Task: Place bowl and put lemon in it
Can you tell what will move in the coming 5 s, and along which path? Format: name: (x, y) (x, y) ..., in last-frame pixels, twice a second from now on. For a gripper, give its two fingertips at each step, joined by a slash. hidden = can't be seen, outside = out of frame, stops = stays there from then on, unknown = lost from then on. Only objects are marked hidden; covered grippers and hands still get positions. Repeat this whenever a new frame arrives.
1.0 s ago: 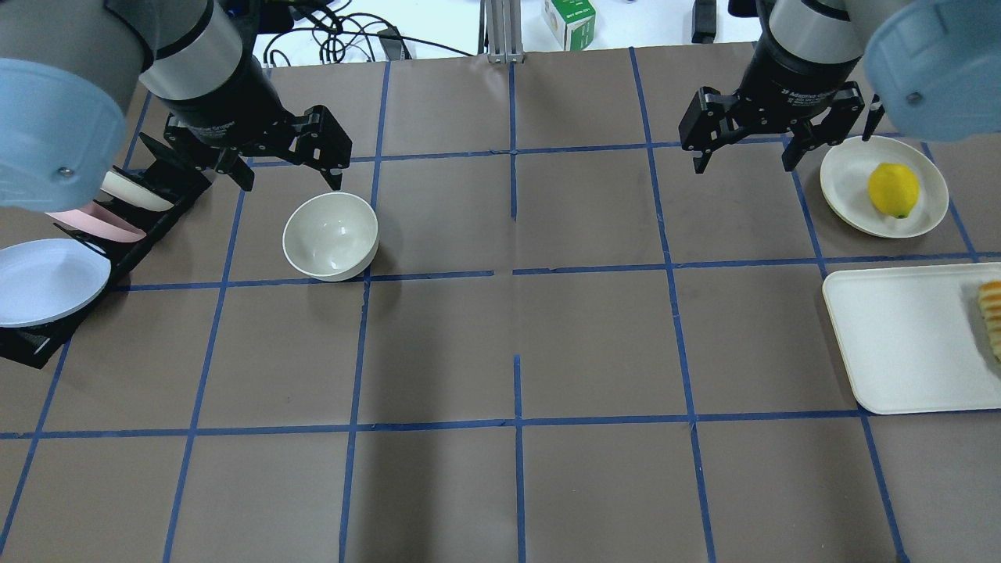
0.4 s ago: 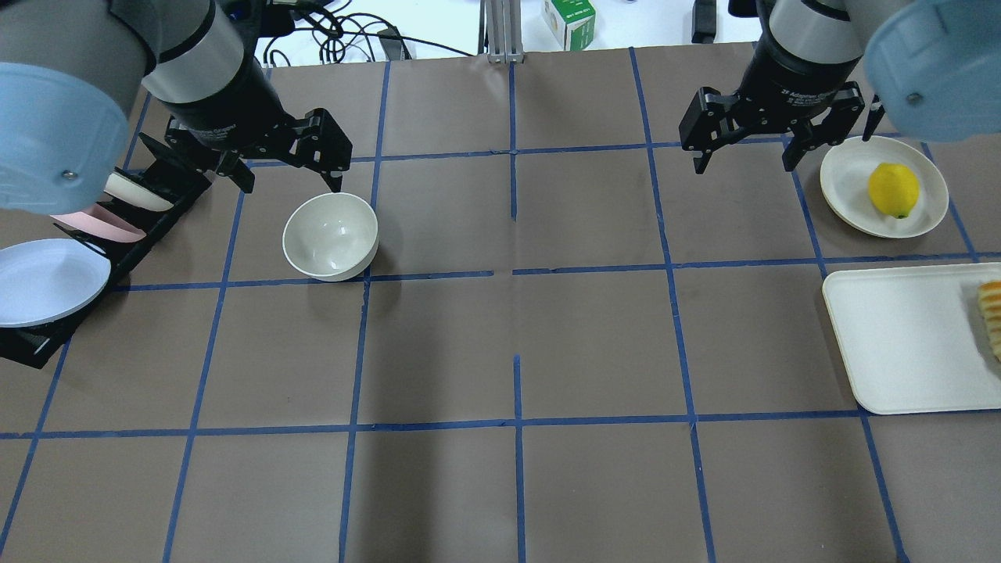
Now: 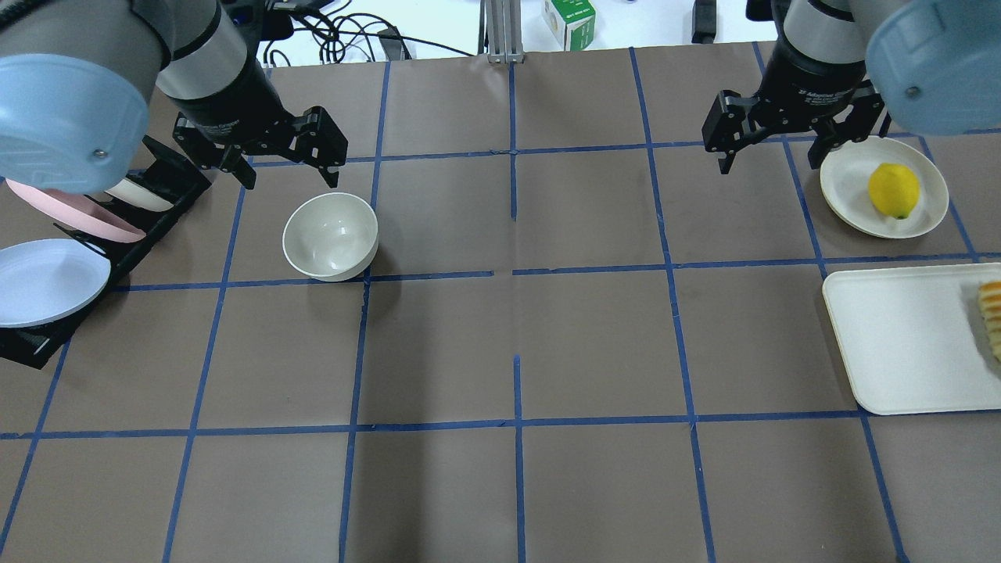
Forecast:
white bowl: (330, 236) (330, 236) (330, 236) (330, 236) (331, 237) (335, 244) (335, 242) (374, 238) (425, 240) (472, 246) (503, 253)
yellow lemon: (893, 189) (893, 189) (893, 189) (893, 189) (893, 190) (894, 192) (895, 192) (906, 185) (903, 168) (885, 147) (845, 132)
robot's left gripper: (258, 184)/(333, 182) (300, 228)/(359, 227) (284, 233)/(339, 230) (259, 250)/(311, 246) (285, 257)/(319, 254) (302, 256)/(302, 256) (298, 252)/(298, 252) (319, 245)/(319, 245) (418, 256)/(418, 256) (454, 264)/(454, 264) (460, 274)/(460, 274)
robot's right gripper: (725, 168)/(808, 164) (813, 163)/(895, 161) (879, 157)/(952, 146) (891, 170)/(953, 161) (878, 183)/(936, 176) (868, 191)/(924, 187) (868, 195)/(916, 192) (880, 190)/(921, 188) (895, 172)/(938, 169) (873, 148)/(921, 147) (796, 132)/(847, 133)

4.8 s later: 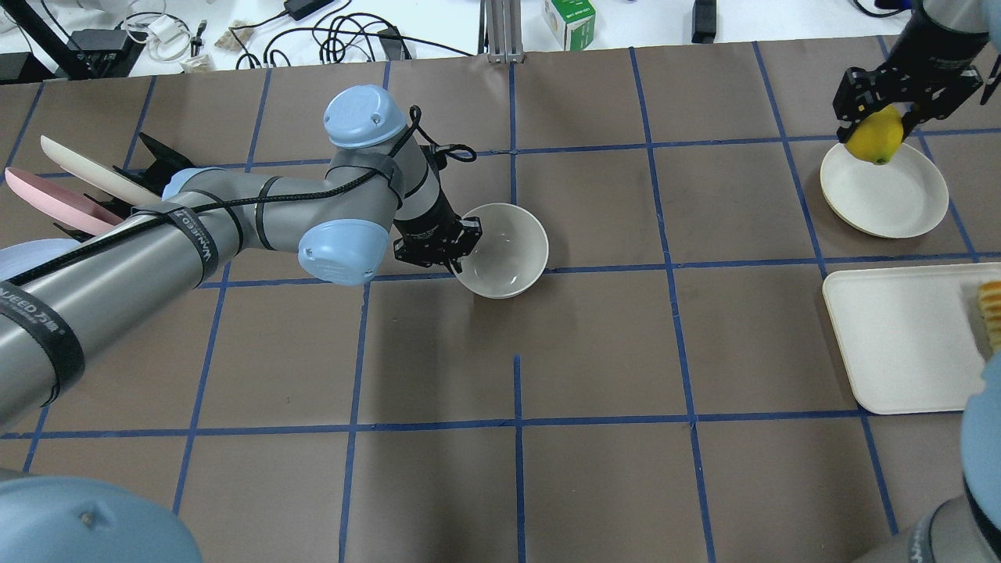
yellow lemon: (874, 135) (796, 129) (681, 152) (605, 176) (567, 199) (530, 222) (511, 237) (512, 247) (513, 259) stops
robot's left gripper: (457, 270)/(457, 270) (465, 279)/(465, 279) (443, 268)/(477, 257) (389, 239)/(453, 221) (340, 243)/(417, 226) (256, 225)/(336, 218) (229, 198)/(309, 192) (239, 190)/(319, 187) (241, 177)/(321, 175) stops
robot's right gripper: (828, 135)/(878, 135) (740, 137)/(792, 140) (640, 155)/(689, 164) (559, 179)/(605, 188) (502, 208)/(545, 215) (494, 231)/(536, 235) (492, 237)/(533, 242) (497, 254)/(536, 258) (495, 263)/(535, 267) (485, 259)/(541, 264) (502, 227)/(561, 233)

